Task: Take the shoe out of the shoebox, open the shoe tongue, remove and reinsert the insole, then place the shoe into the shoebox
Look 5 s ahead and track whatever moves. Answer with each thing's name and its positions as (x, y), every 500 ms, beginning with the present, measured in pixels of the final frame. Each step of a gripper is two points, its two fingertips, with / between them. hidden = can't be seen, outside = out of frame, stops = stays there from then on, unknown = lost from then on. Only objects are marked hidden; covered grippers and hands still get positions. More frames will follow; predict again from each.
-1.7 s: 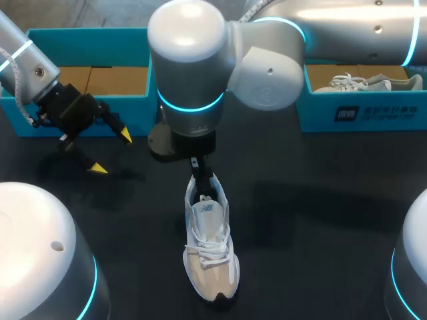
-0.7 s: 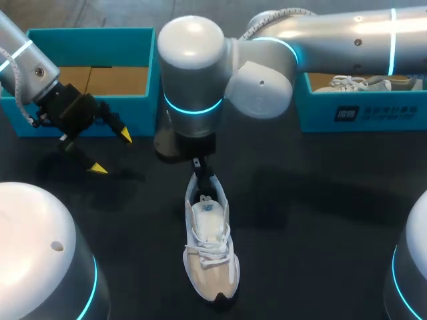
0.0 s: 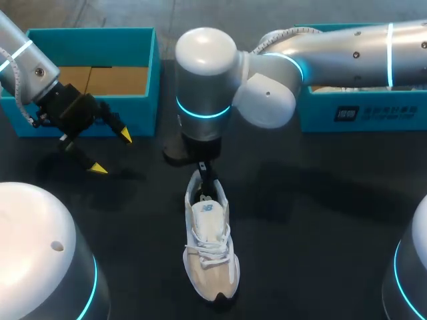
beige and white sneaker: (211, 237) (211, 237) (211, 237) (211, 237) (222, 239) (216, 239) (217, 223) (219, 208) (216, 192) (223, 169) (241, 143)
robot's right gripper: (206, 191)/(197, 163) (206, 197)/(197, 169) (205, 194)/(199, 176) (205, 193)/(201, 180) (204, 190)/(202, 185) (201, 187)/(199, 182) (203, 168)/(202, 162) (209, 149)/(208, 143) (212, 144)/(211, 139) (226, 114)/(227, 109) (249, 94)/(249, 89)

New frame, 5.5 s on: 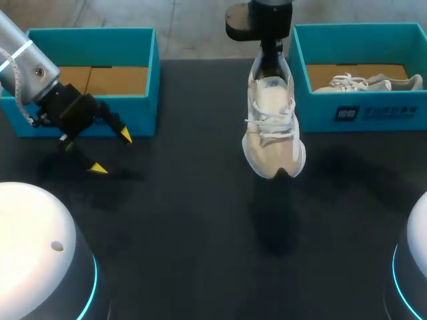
beige and white sneaker: (273, 116) (273, 110) (305, 80) (321, 65) (329, 59) (351, 51) (388, 41) (394, 33) (391, 33) (386, 26) (378, 20)
robot's right gripper: (268, 72)/(267, 67) (272, 63)/(271, 58) (296, 37)/(295, 32) (314, 25)/(313, 20) (313, 25)/(312, 20) (341, 11)/(339, 6) (369, 3)/outside outside (374, 2)/outside (392, 0)/outside (411, 4)/(414, 1)

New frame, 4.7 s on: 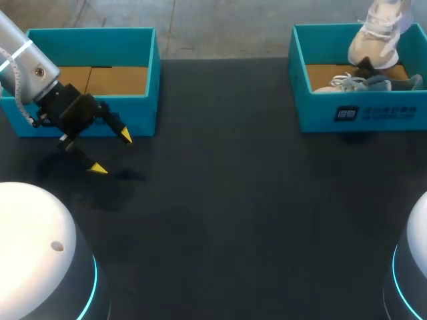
beige and white sneaker: (384, 21) (374, 20) (370, 17) (373, 17) (372, 27) (370, 40) (371, 46) (371, 41) (369, 39) (370, 40) (369, 43)
robot's right gripper: (400, 0)/outside (411, 6)/(415, 4) (411, 4)/(415, 2) (424, 11)/outside (422, 27)/outside (419, 39)/(424, 38) (420, 44)/(426, 43) (417, 37)/(423, 36) (414, 35)/(419, 34) (415, 32)/(421, 31) (415, 39)/(420, 38)

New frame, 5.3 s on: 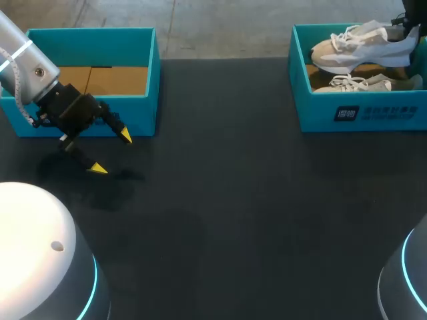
beige and white sneaker: (366, 49) (362, 53) (361, 57) (360, 62) stops
robot's right gripper: (412, 43)/(417, 41) (408, 48)/(413, 47) (406, 53)/(411, 52) (403, 59)/(408, 58) (401, 65)/(406, 64) (400, 65)/(405, 64) (399, 64)/(406, 63) (397, 63)/(408, 62) (396, 57)/(410, 55) (391, 48)/(421, 42) (390, 29)/(423, 23)

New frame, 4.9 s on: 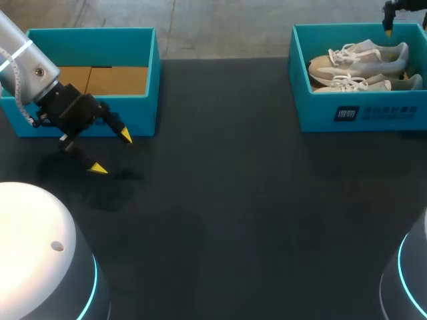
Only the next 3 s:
robot's left gripper: (127, 144)/(106, 171) (128, 139)/(107, 167) (111, 112)/(97, 141) (71, 101)/(72, 128) (64, 100)/(66, 130) (43, 93)/(58, 116) (14, 89)/(42, 99)
robot's right gripper: (391, 33)/(423, 27) (389, 24)/(423, 18) (382, 28)/(417, 23) (372, 44)/(407, 43) (373, 46)/(408, 45) (373, 51)/(409, 53) (375, 60)/(411, 66)

